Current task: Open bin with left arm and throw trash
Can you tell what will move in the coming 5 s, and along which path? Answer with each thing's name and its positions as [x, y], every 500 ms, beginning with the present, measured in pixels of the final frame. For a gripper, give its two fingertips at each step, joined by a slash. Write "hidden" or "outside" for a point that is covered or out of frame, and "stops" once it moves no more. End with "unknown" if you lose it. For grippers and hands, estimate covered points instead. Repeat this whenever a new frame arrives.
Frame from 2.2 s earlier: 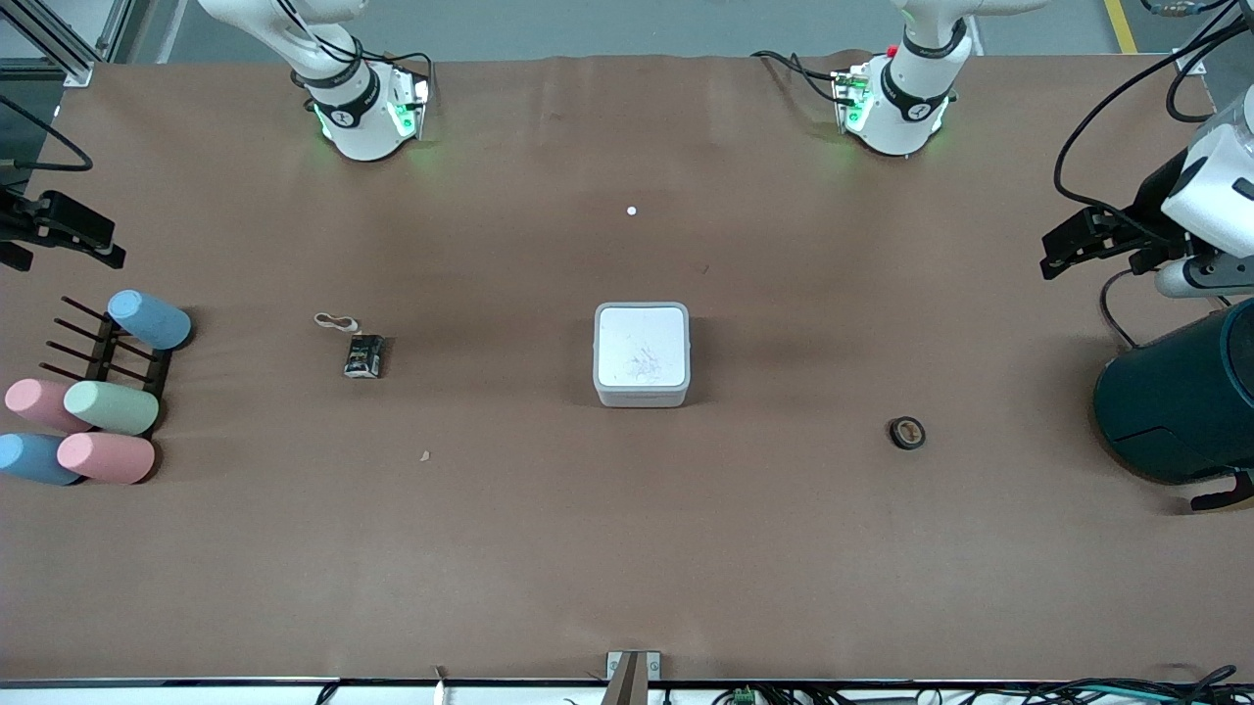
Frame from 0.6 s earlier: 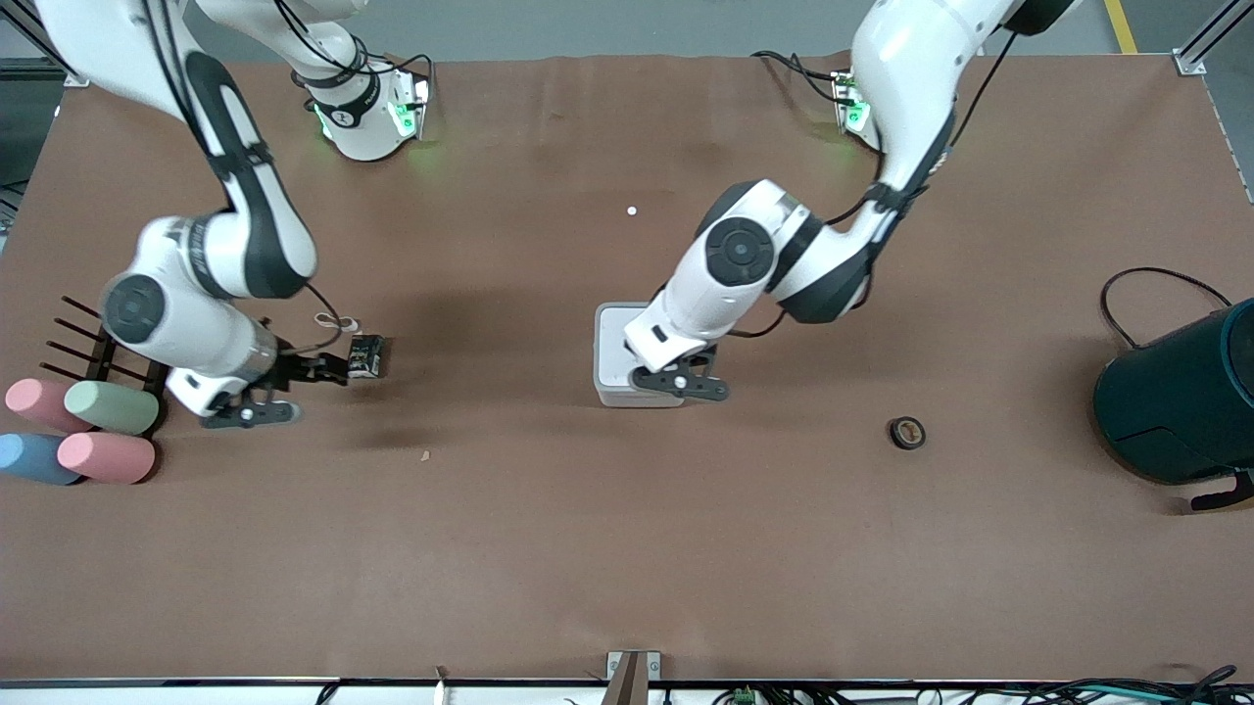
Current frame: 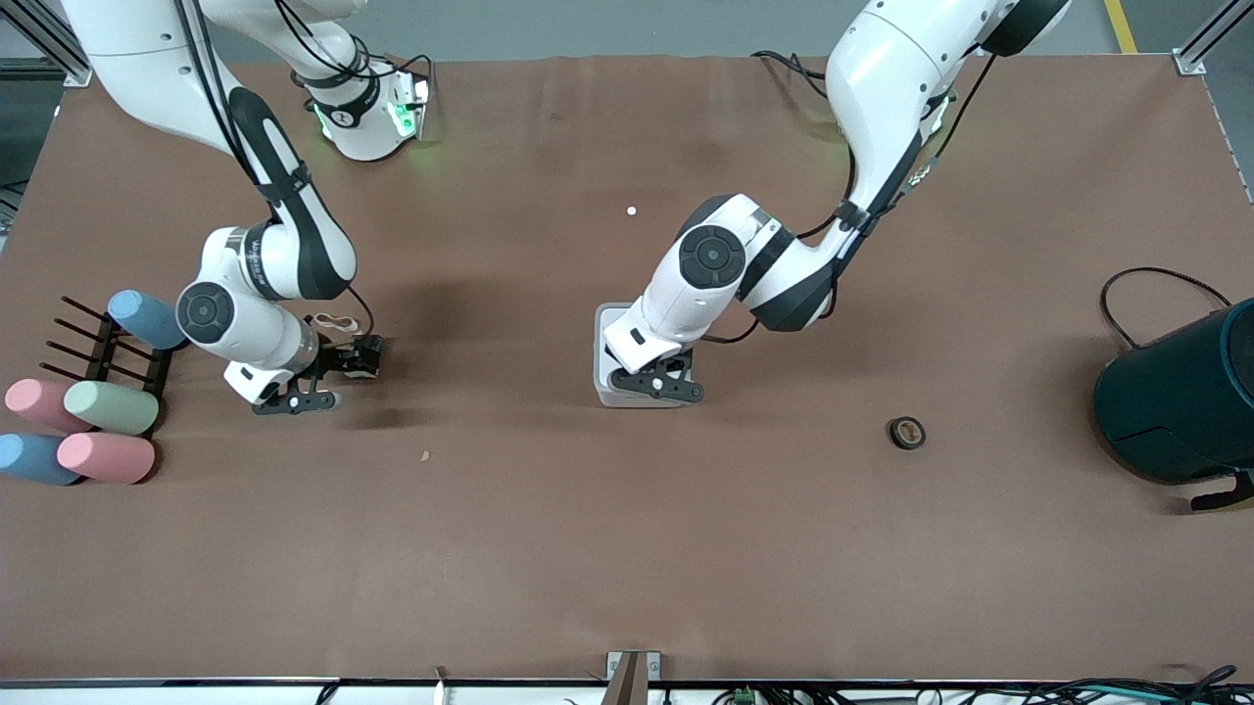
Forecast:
small black packet: [364, 356] [364, 356] [426, 367] [488, 378] [539, 378] [579, 367] [618, 357] stops
black tape roll: [905, 433] [905, 433] [898, 424] [890, 416] [866, 407] [826, 400] [787, 392] [762, 386] hidden hidden hidden
robot's left gripper: [635, 373]/[635, 373] [765, 404]/[766, 404] [893, 443]/[923, 453] [884, 423]/[935, 440] [884, 425]/[913, 436] [812, 415]/[843, 422] [775, 406]/[803, 411] [777, 408]/[806, 413] [686, 359]/[715, 359] [668, 324]/[696, 322] [667, 323]/[692, 322]
robot's right gripper: [321, 375]/[371, 369] [340, 363]/[383, 358] [365, 363]/[381, 363] [436, 395]/[454, 399] [592, 393]/[611, 395] [613, 362]/[631, 362] [599, 354]/[640, 354] [516, 378]/[573, 389] [331, 393]/[388, 398] [269, 384]/[318, 362] [280, 364]/[320, 332]

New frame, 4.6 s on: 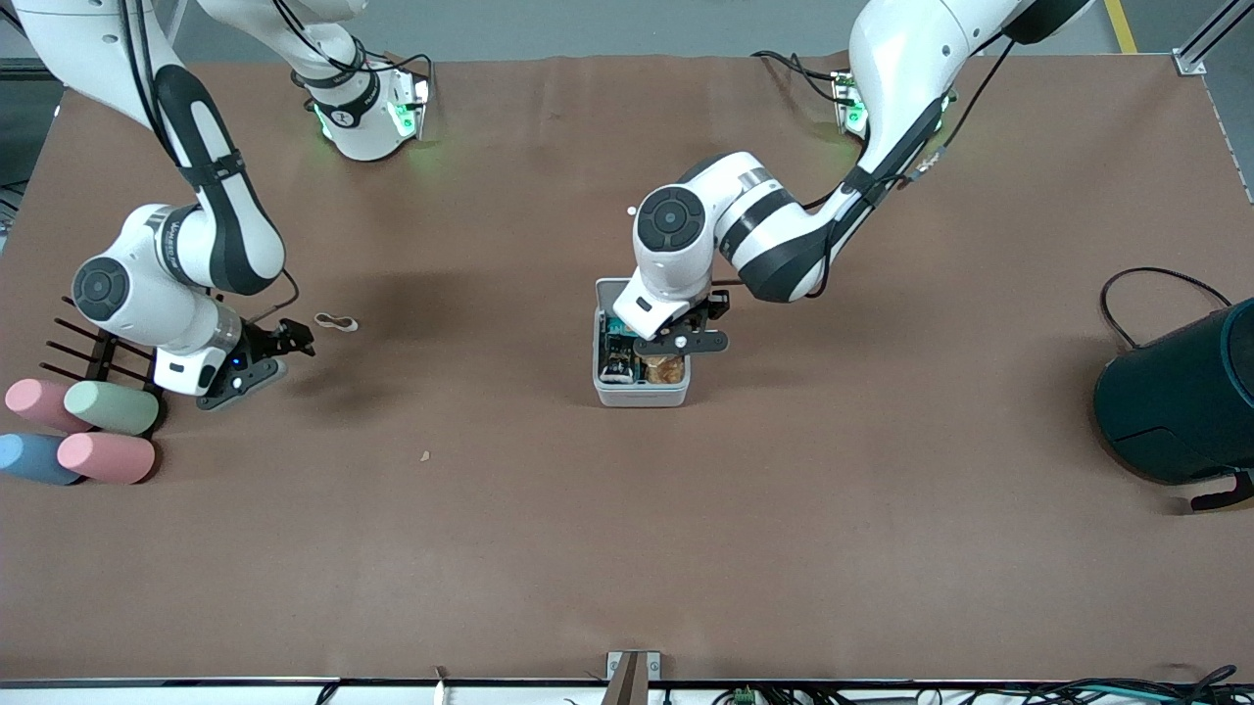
pale twisted rubber band: [337, 321] [337, 321] [337, 321] [337, 321] [372, 328] [441, 343] [511, 357] [594, 359] [633, 357] [625, 354] [614, 354]
robot's left gripper: [667, 323]/[695, 322] [666, 324]/[692, 322] [648, 319]/[701, 316] [673, 344]/[731, 337] [805, 370]/[874, 357] [979, 326]/[1059, 318] [1068, 276]/[1151, 271] [1078, 288]/[1162, 283] stops
robot's right gripper: [262, 378]/[308, 352] [291, 359]/[329, 325] [316, 344]/[347, 314] [330, 332]/[351, 310] [333, 325]/[335, 323] [362, 358]/[364, 356] [512, 362]/[515, 361] [607, 376]/[611, 376] [606, 365]/[611, 365] [601, 352]/[633, 353] [576, 357]/[618, 360]

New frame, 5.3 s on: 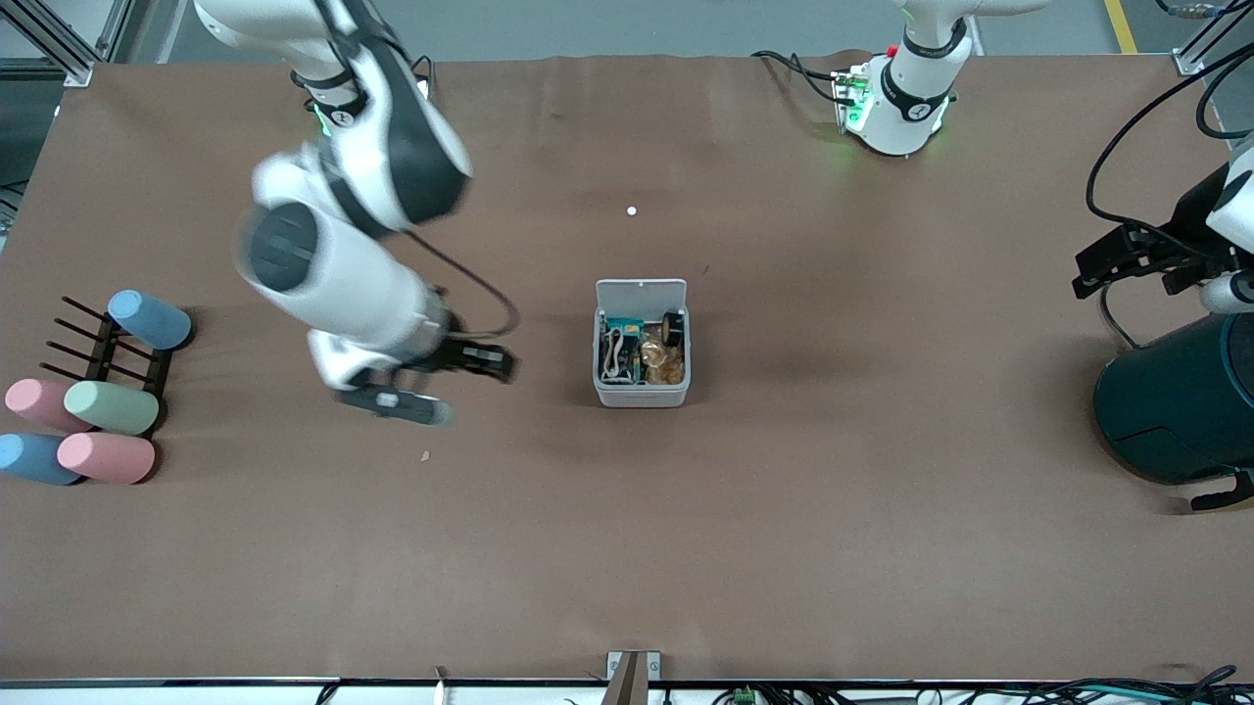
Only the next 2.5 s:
robot's right gripper: [458, 365]/[507, 375] [260, 333]/[326, 344] [153, 292]/[227, 308] [97, 266]/[173, 283] [77, 269]/[147, 283] [86, 268]/[157, 280]

